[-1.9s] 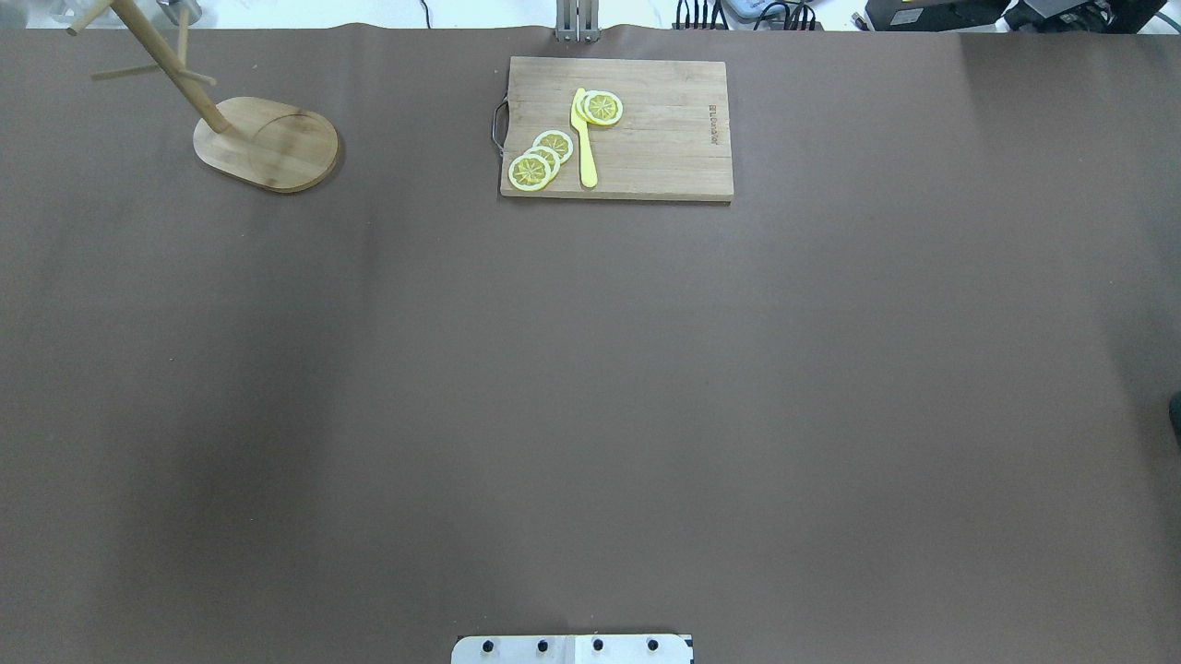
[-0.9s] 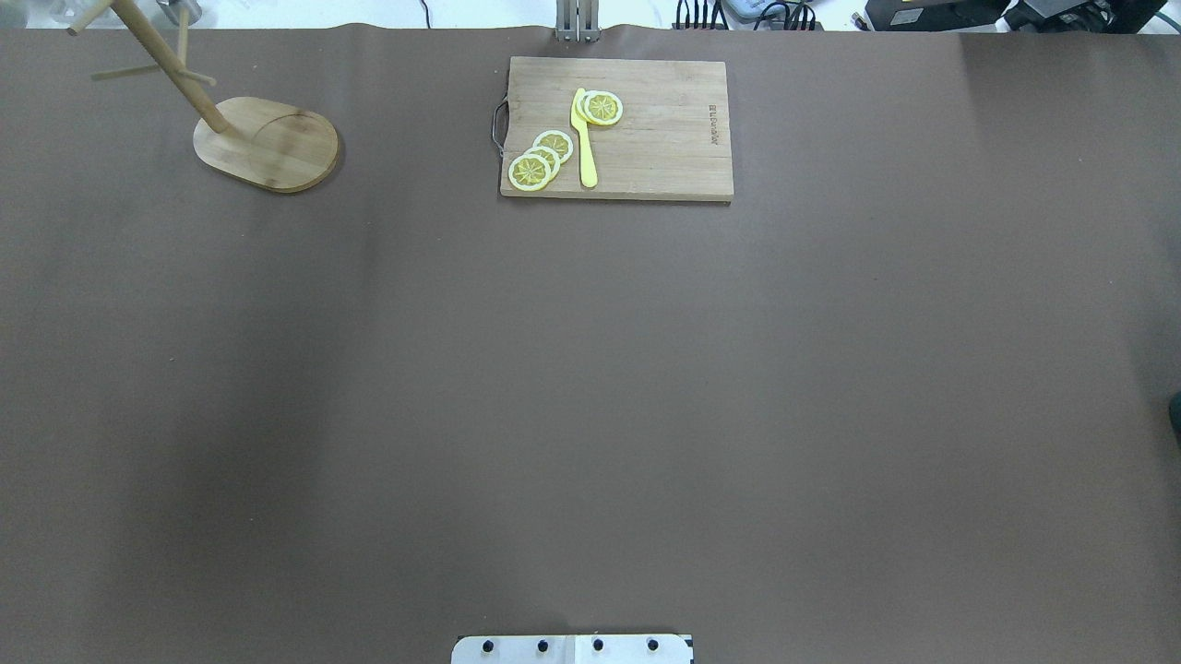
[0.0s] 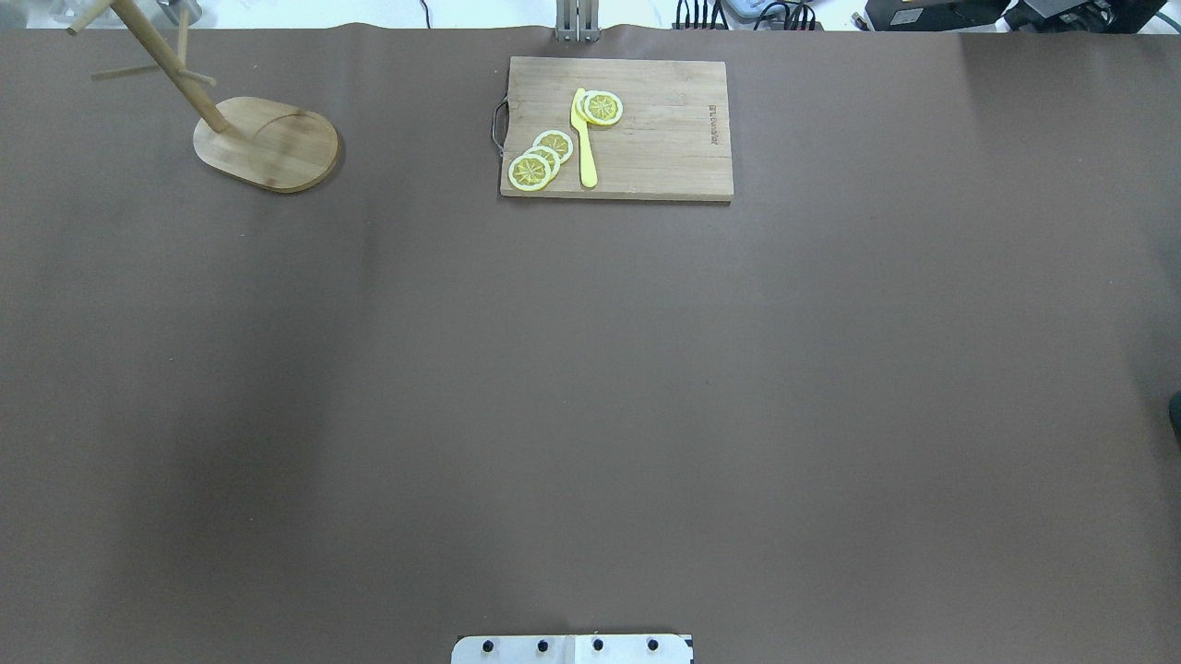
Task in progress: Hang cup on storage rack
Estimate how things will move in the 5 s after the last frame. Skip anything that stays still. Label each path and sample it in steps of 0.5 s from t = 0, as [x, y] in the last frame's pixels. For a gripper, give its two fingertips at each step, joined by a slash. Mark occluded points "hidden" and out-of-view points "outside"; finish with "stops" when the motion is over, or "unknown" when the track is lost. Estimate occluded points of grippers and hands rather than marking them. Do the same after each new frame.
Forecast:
dark teal mug: [1177, 411] [1176, 408] [1175, 404] [1167, 317] [1054, 232] [904, 186] [748, 202] [648, 250] [577, 286] [580, 294] [583, 303]
robot's right gripper: outside outside outside outside [1124, 223]/[1127, 225] [933, 178]/[936, 180] [775, 223]/[778, 225] [660, 274]/[662, 275] [605, 302]/[607, 304] [605, 314]/[608, 316] [589, 305]/[615, 325]

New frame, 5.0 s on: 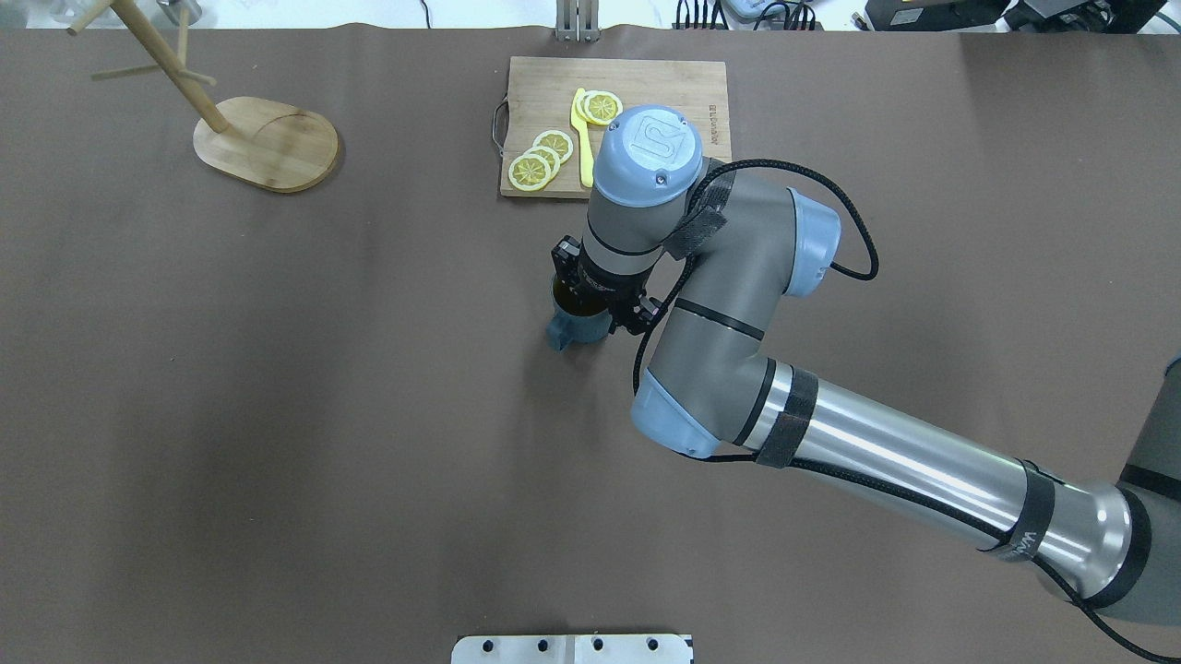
robot's left gripper: outside outside outside [14, 169]/[74, 199] [130, 172]/[183, 204] [240, 186]/[289, 227] [378, 243]/[428, 285] [458, 298]/[511, 339] [503, 323]/[556, 359] [525, 329]/[576, 365] [533, 329]/[578, 361]
robot's right gripper: [589, 305]/[615, 325] [570, 263]/[628, 307] [658, 202]/[721, 255] [790, 176]/[860, 220] [931, 164]/[1004, 195] [1048, 172]/[1121, 195] [1103, 172]/[1176, 191] [1116, 172]/outside [1112, 165]/outside stops

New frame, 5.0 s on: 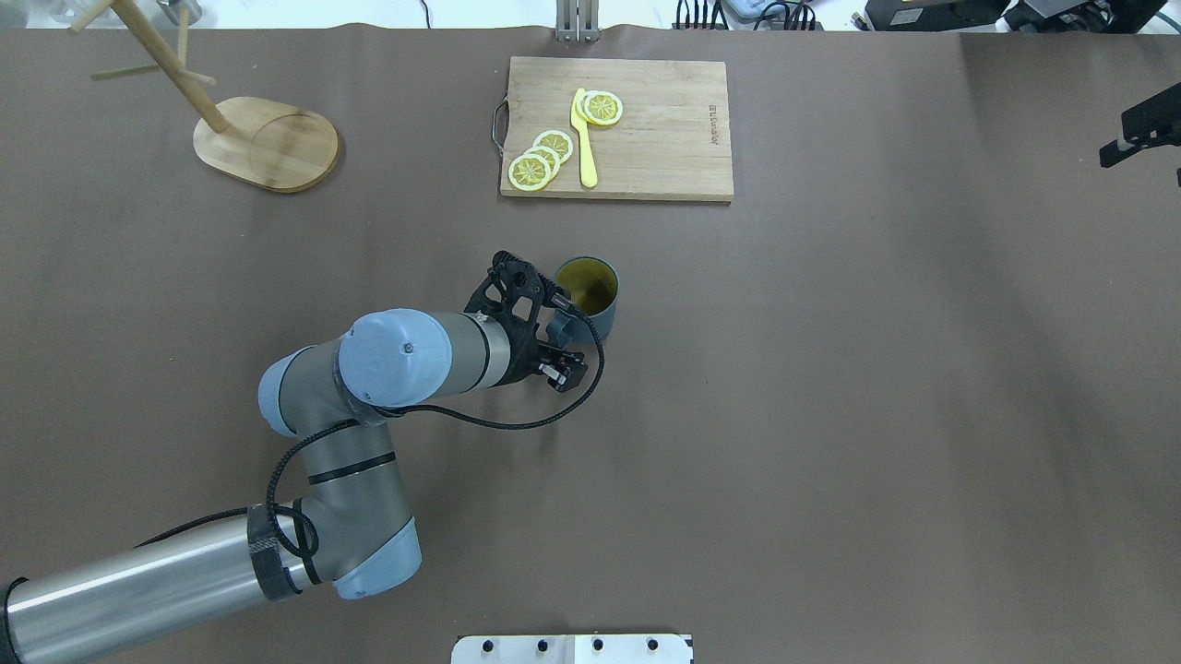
dark teal mug: [583, 303] [582, 303] [573, 254] [562, 198] [489, 89] [426, 16] hidden hidden hidden hidden hidden
robot's left gripper: [533, 329]/[578, 361] [542, 325]/[567, 342] [557, 315]/[569, 323] [543, 248]/[556, 254] [478, 140]/[491, 136] [419, 47]/[428, 35] outside outside outside outside outside
robot's right gripper: [1107, 161]/outside [1107, 160]/outside [1107, 159]/[1179, 177] [1112, 146]/outside [1112, 127]/outside [1110, 114]/outside [1104, 112]/outside [1092, 111]/[1172, 129] [1074, 118]/[1154, 135] [1067, 124]/[1148, 140] [1065, 127]/[1146, 143]

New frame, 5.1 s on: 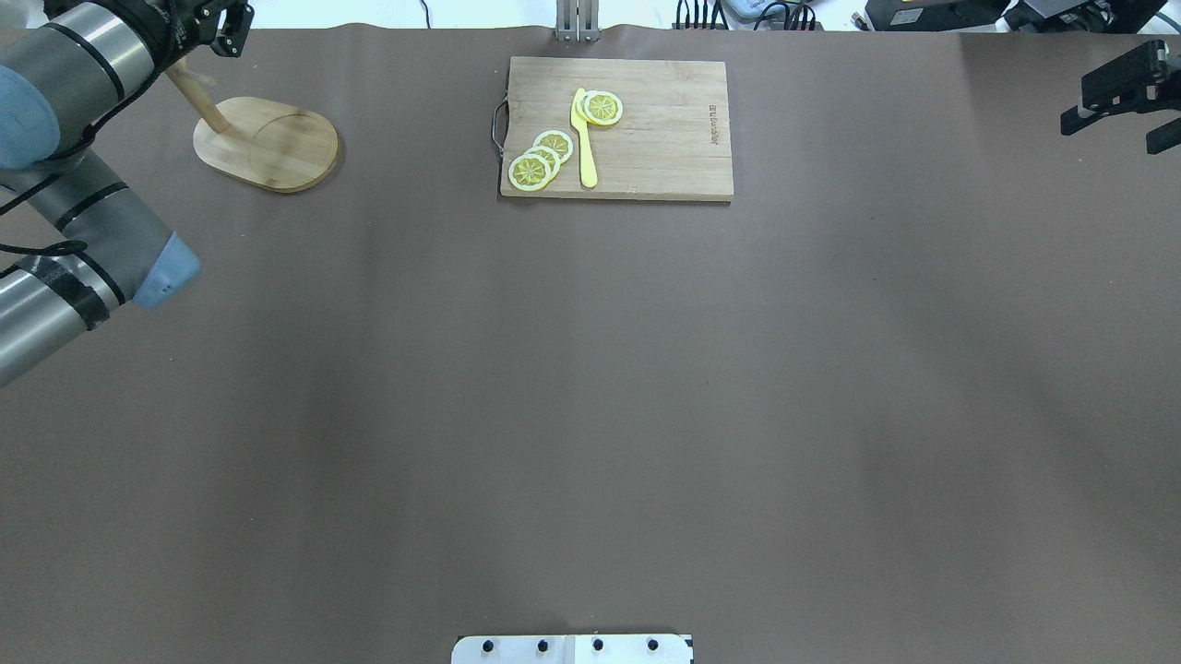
dark teal mug: hidden hidden hidden hidden [205, 0] [194, 0] [185, 2] stops
robot's left gripper: outside outside outside outside [218, 4]/outside [206, 10]/outside [191, 3]/outside [194, 28]/outside outside outside outside
robot's right gripper: [1066, 128]/[1147, 144] [1068, 129]/[1148, 145] [1069, 129]/[1150, 145] [1070, 130]/[1152, 146] [1072, 130]/[1153, 147] [1071, 130]/[1153, 147] [1071, 130]/[1152, 146] [1070, 129]/[1151, 145] [1073, 133]/[1155, 149] [1080, 142]/[1161, 159] [1085, 151]/[1167, 168]

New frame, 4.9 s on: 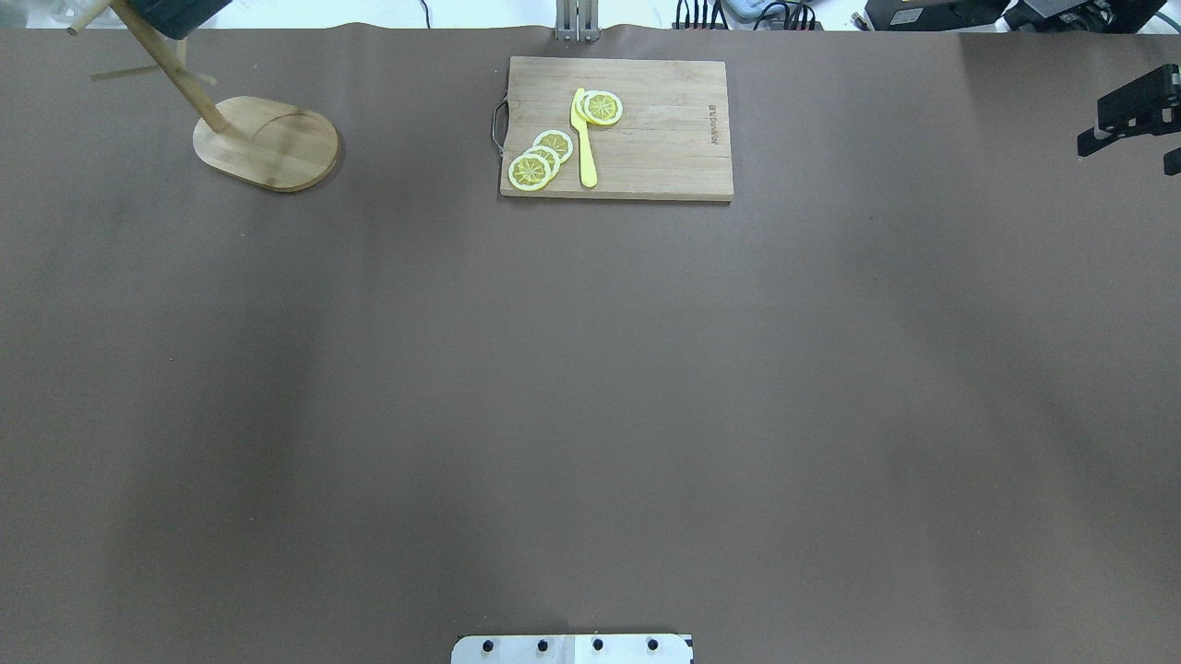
robot's right gripper: [1084, 149]/[1165, 165] [1085, 153]/[1167, 169] [1094, 161]/[1175, 178] [1125, 167]/outside outside outside outside outside outside outside outside

